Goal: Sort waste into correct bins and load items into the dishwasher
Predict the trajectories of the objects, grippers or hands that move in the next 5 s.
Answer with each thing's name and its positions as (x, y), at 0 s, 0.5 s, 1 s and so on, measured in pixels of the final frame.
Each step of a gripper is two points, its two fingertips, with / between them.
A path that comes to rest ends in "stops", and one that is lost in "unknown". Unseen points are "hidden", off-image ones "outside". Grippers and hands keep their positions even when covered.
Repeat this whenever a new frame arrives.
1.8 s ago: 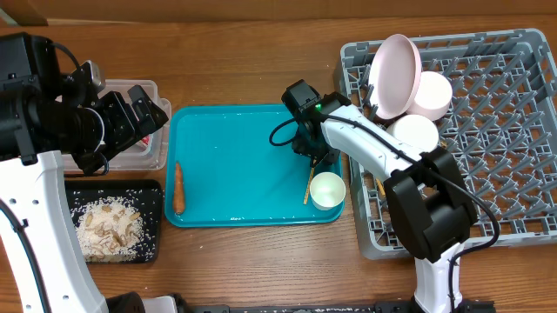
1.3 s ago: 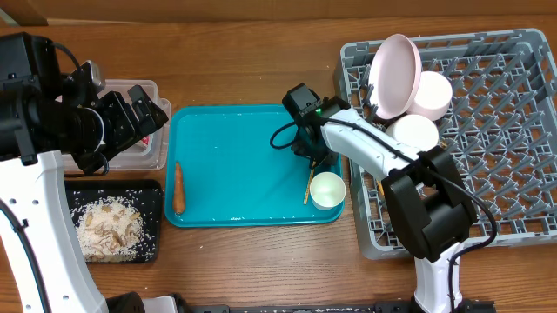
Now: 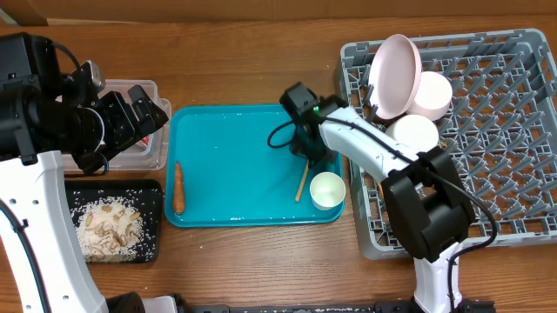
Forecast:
wooden chopstick: (308, 161) (316, 130) (372, 120) (385, 123) (386, 155) stops
robot's left gripper: (124, 148)/(166, 117) (124, 148)/(166, 117) (124, 148)/(166, 117) (124, 148)/(166, 117) (124, 148)/(166, 117) (124, 148)/(166, 117) (124, 148)/(166, 117) (123, 142)/(165, 111) (221, 126)/(253, 115) (297, 155)/(319, 154) (302, 177)/(316, 176)
robot's right gripper: (313, 151)/(313, 151) (313, 116)/(313, 116) (379, 106)/(379, 106) (383, 114)/(383, 114) (375, 125)/(390, 122) (392, 108)/(410, 107) (448, 114)/(473, 120) (442, 115)/(473, 123) (440, 117)/(474, 127) (436, 117)/(478, 129) (436, 117)/(478, 129)

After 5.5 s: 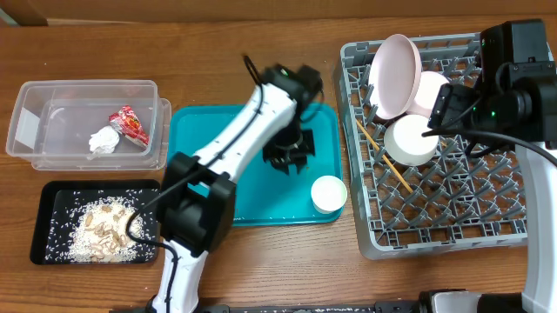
white cup: (328, 194) (328, 194) (328, 194) (328, 194) (331, 166) (334, 138) (337, 110) (367, 102) (370, 109) (368, 108) (379, 113)
robot's left gripper: (289, 173)/(297, 172) (303, 171)/(321, 172) (313, 181)/(333, 185) (309, 187)/(331, 191) (305, 194)/(317, 196) (300, 185)/(300, 185) (319, 112)/(319, 111) (350, 107)/(350, 107) (358, 112)/(358, 112) (357, 112)/(357, 111) (350, 118)/(354, 117)
robot's right gripper: (436, 117)/(479, 128) (436, 116)/(479, 127) (436, 117)/(479, 128) (436, 118)/(479, 130) (436, 118)/(479, 130) (427, 119)/(482, 133) (391, 129)/(426, 123) (380, 136)/(400, 112) (383, 128)/(390, 112) stops

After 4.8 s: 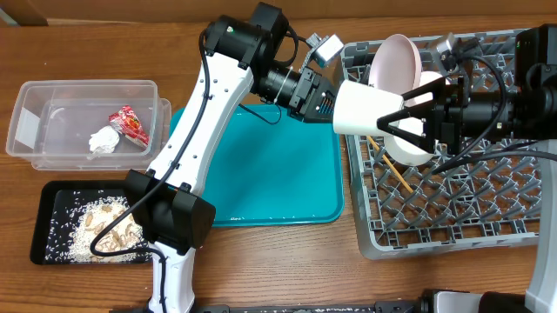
white cup: (367, 110) (397, 119) (426, 128) (446, 142) (450, 164) (452, 181) (446, 188) (439, 192) stops
robot's left gripper: (354, 117)/(356, 116) (338, 115)/(345, 113) (318, 116)/(328, 114) (298, 123)/(306, 122) (302, 129)/(311, 129) (299, 128)/(309, 129) (295, 127)/(310, 128) (292, 128)/(305, 128) (237, 118)/(281, 116) stops
robot's right gripper: (382, 125)/(390, 108) (386, 123)/(398, 109) (419, 120)/(443, 119) (450, 145)/(478, 153) (443, 162)/(469, 171) (448, 170)/(473, 179) (437, 170)/(475, 186) (434, 164)/(474, 180) (398, 109)/(437, 118) (394, 109)/(433, 117) (402, 113)/(443, 118)

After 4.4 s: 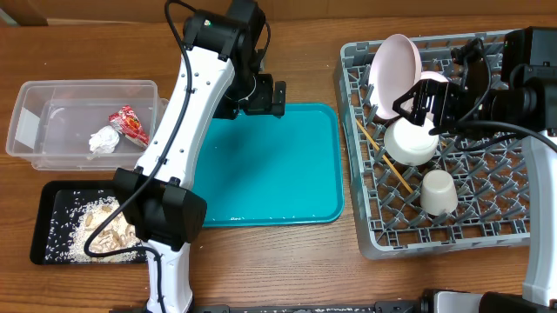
robot's left gripper: (235, 118)/(280, 115) (235, 118)/(280, 115) (235, 118)/(280, 115) (235, 118)/(280, 115) (235, 118)/(280, 115) (236, 118)/(281, 116) (236, 118)/(281, 116) (236, 118)/(281, 116) (236, 118)/(281, 116) (236, 118)/(281, 116) (254, 119)/(301, 122)
robot's right gripper: (395, 109)/(433, 117) (397, 111)/(437, 117) (447, 164)/(510, 153) (451, 224)/(523, 197) (423, 193)/(478, 170) (404, 175)/(448, 162) (397, 177)/(437, 174) (389, 182)/(435, 172) stops

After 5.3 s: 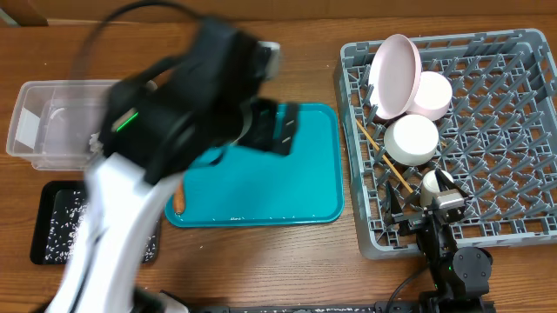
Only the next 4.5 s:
robot's left gripper: (237, 114)/(293, 126) (111, 174)/(183, 190) (104, 214)/(167, 216) (136, 177)/(179, 172) (161, 176)/(198, 177) (176, 185)/(210, 182) (172, 183)/(216, 187) (162, 183)/(207, 185) stops

